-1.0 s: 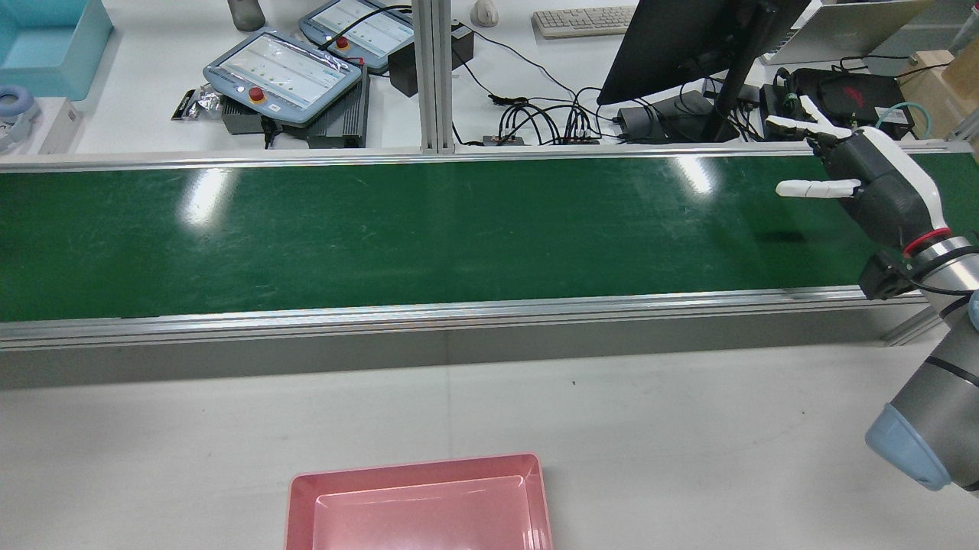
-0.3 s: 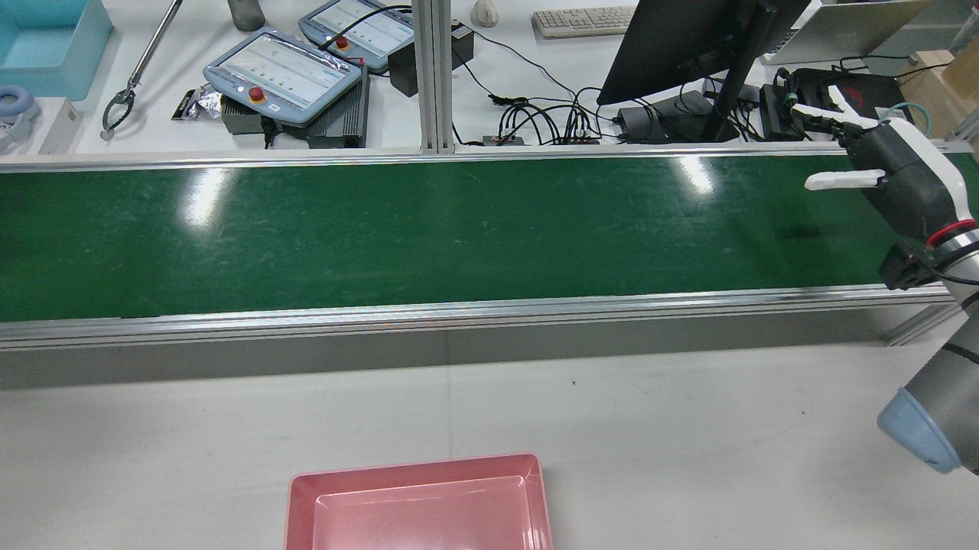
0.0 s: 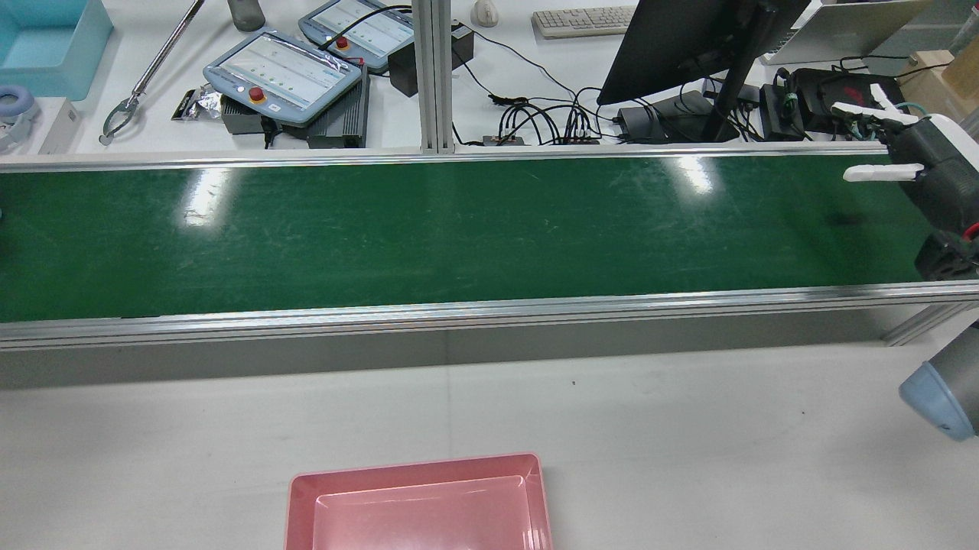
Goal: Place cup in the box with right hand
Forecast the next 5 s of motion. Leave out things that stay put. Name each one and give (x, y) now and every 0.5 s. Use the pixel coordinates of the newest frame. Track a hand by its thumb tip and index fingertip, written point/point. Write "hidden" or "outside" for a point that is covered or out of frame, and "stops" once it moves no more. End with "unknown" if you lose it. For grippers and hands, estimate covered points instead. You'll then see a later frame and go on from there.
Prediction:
light blue plastic cup: hidden (57, 186) (115, 185) (172, 183) (239, 181) (396, 177) (507, 174) (591, 172) (669, 170) (736, 168) (765, 166)
five-fingered robot hand: (846, 174)/(834, 105) (862, 173)/(847, 101) (860, 160)/(853, 90) (859, 157)/(851, 85) (856, 156)/(846, 82) (839, 160)/(832, 86) (834, 160)/(823, 92) (820, 168)/(805, 102) (795, 177)/(780, 110) (772, 185)/(758, 120) (758, 190)/(747, 136)

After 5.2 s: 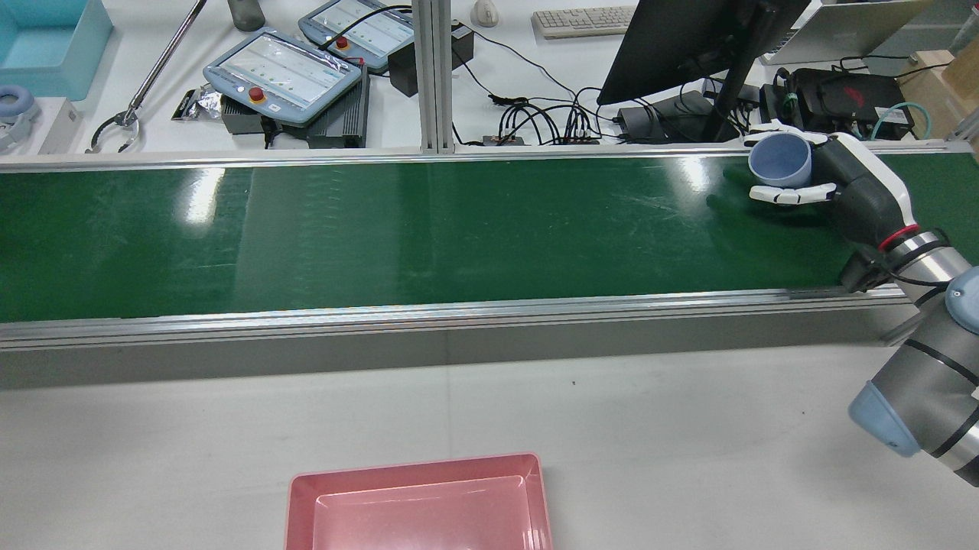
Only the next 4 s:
light blue plastic cup: (776, 165) (779, 143) (756, 121) (551, 364) (486, 457) (465, 507) (405, 516) (393, 520) (387, 513)
five-fingered robot hand: (753, 192)/(743, 142) (744, 172)/(740, 127) (720, 158)/(709, 108) (528, 414)/(492, 356) (466, 512)/(408, 432) (493, 543)/(389, 411) (508, 548)/(398, 364) (594, 300)/(553, 168) (793, 179)/(787, 86)

